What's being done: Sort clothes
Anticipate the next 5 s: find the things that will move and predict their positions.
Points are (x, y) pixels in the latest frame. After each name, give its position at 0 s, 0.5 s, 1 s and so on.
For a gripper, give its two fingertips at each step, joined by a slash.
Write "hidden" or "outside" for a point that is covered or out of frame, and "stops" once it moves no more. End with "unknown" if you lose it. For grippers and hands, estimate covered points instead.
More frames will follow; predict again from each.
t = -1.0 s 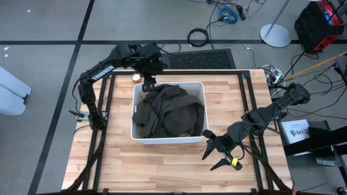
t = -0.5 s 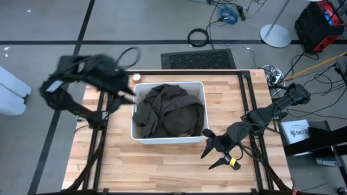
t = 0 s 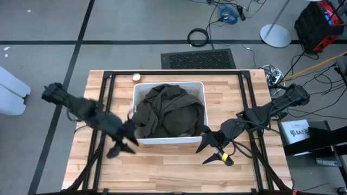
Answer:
white plastic bin: (169, 112) (169, 108) (170, 103) (172, 94) (174, 84) (176, 81) stops
dark gray garment: (169, 112) (169, 107) (169, 102) (172, 92) (174, 81) (175, 77) stops
robot's left gripper: (139, 143)/(135, 151) (136, 147)/(135, 154) (140, 131)/(139, 139) (145, 116)/(144, 124) (150, 105)/(149, 113) (151, 100)/(151, 107) (152, 102)/(151, 109) (142, 101)/(140, 109) (141, 110)/(140, 117) (144, 114)/(143, 120) (138, 111)/(138, 118)
robot's right gripper: (203, 163)/(197, 154) (192, 152)/(189, 143) (186, 142)/(186, 135) (185, 129)/(186, 122) (187, 118)/(188, 111) (190, 107)/(191, 101) (191, 115)/(192, 108) (201, 117)/(202, 109) (201, 121)/(202, 114) (199, 121)/(200, 115) (207, 115)/(208, 109)

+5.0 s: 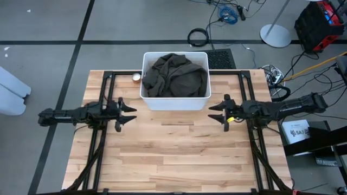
robot's right gripper: (207, 115)/(208, 109) (209, 119)/(209, 113) (210, 121)/(210, 115) (212, 118)/(213, 112) (214, 122)/(214, 116) stops

